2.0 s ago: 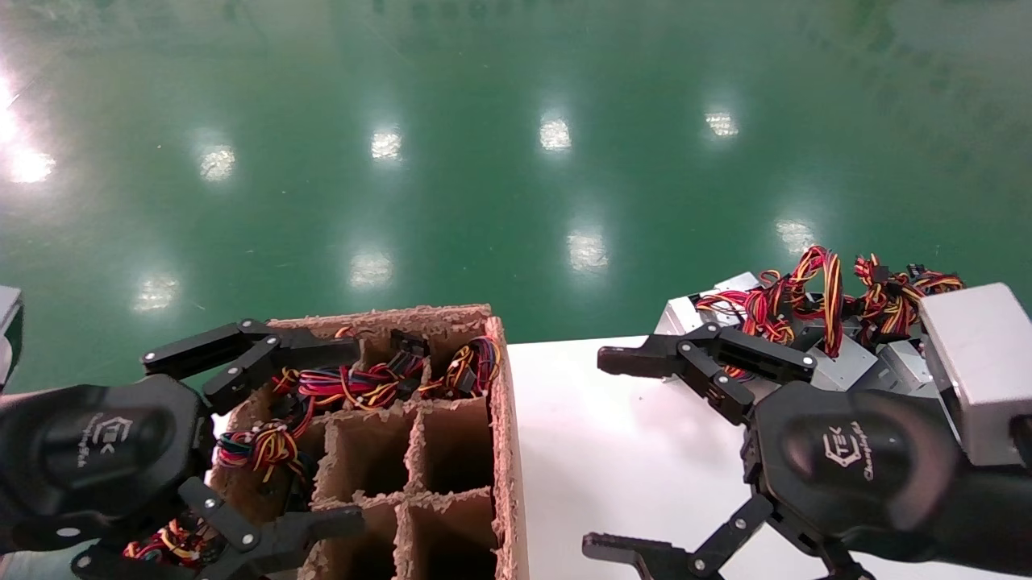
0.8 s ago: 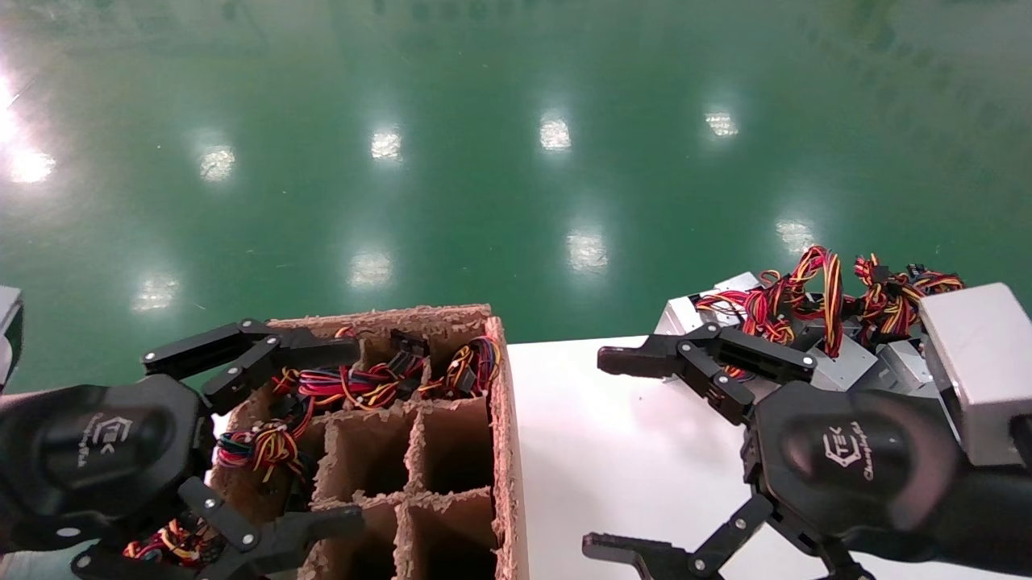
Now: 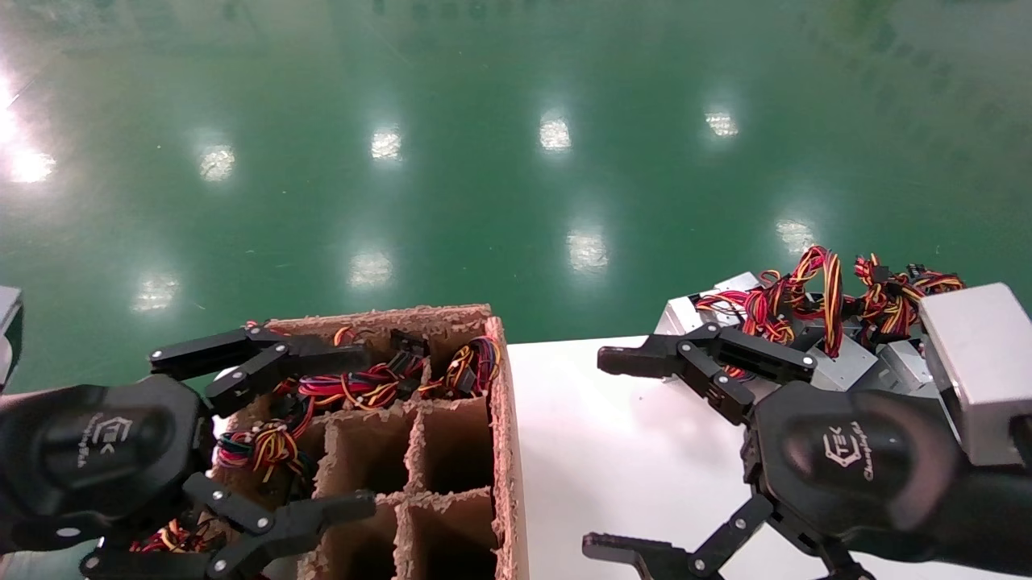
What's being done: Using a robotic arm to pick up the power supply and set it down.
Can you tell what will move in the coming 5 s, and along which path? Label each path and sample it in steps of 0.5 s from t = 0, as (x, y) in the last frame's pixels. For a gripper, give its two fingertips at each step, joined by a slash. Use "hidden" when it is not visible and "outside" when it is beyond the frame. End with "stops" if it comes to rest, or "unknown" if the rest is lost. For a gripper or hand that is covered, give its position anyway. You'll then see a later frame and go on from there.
grey power supply with colored wires: (377, 403) (377, 403) (377, 403) (377, 403) (376, 401) (374, 397) (373, 398) (371, 394) (367, 374) (368, 317) (381, 242)
robot's left gripper: (365, 511)/(363, 360) (382, 477)/(379, 382) (390, 444)/(388, 408) (390, 430)/(390, 421) stops
robot's right gripper: (613, 526)/(620, 384) (523, 467)/(543, 364) (400, 408)/(428, 331) (343, 416)/(373, 342) (338, 397)/(371, 332) (338, 368)/(366, 323) (333, 362)/(345, 343) (322, 341)/(328, 333) (306, 298)/(311, 294) (320, 198)/(325, 195) (349, 66)/(353, 63)

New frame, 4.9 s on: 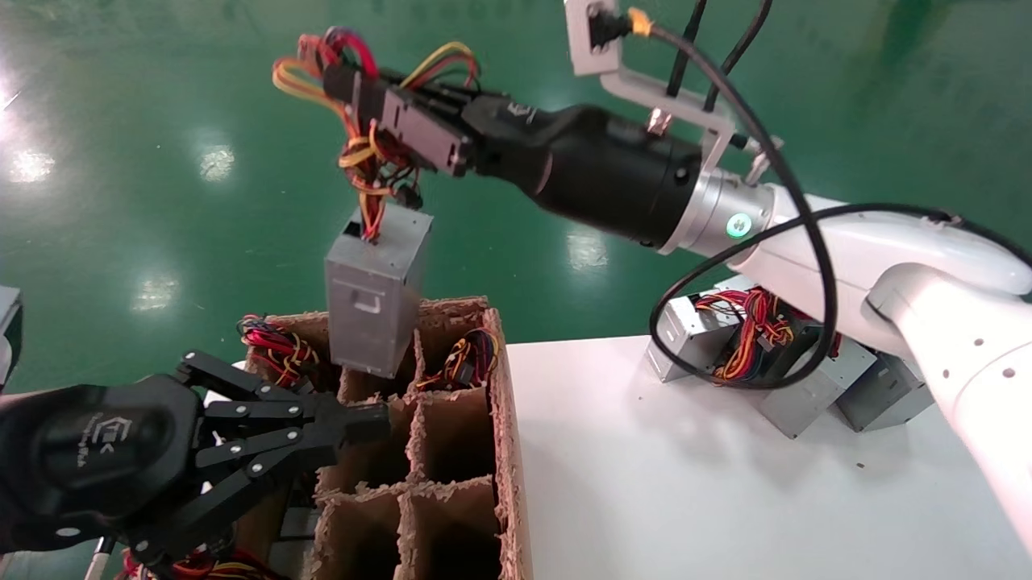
grey power supply with colored wires: (374, 259) (410, 174) (590, 164) (715, 270) (710, 351) (736, 372) (743, 384) (728, 382) stops
robot's right gripper: (343, 92)/(347, 89) outside outside (732, 135)/(734, 133) (765, 239)/(767, 238) (803, 277)/(805, 277) (799, 281)/(802, 281) (760, 289)/(762, 289) (755, 286)/(759, 285) (761, 254)/(777, 250) (742, 251)/(778, 234)

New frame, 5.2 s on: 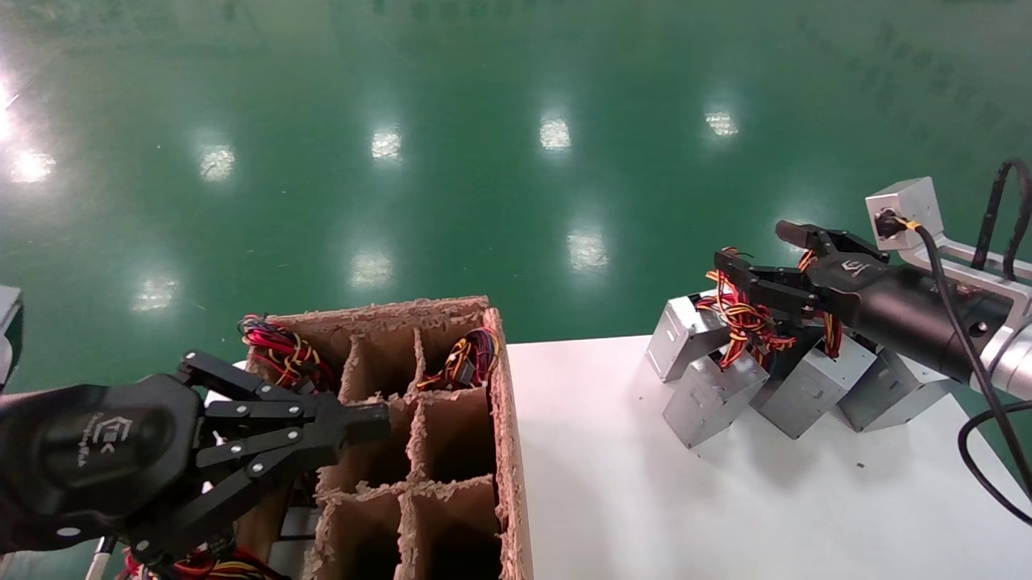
robot's left gripper: (390, 429)/(390, 421) (390, 429)/(390, 421) (390, 434)/(390, 417) (387, 460)/(384, 394) (372, 499)/(369, 367) (361, 517)/(359, 356) stops
robot's right gripper: (735, 254)/(778, 233) (696, 254)/(743, 222) (647, 275)/(688, 226) (615, 338)/(647, 261) (609, 461)/(625, 339) (619, 553)/(622, 400) (617, 538)/(622, 391) (616, 532)/(622, 386) stops

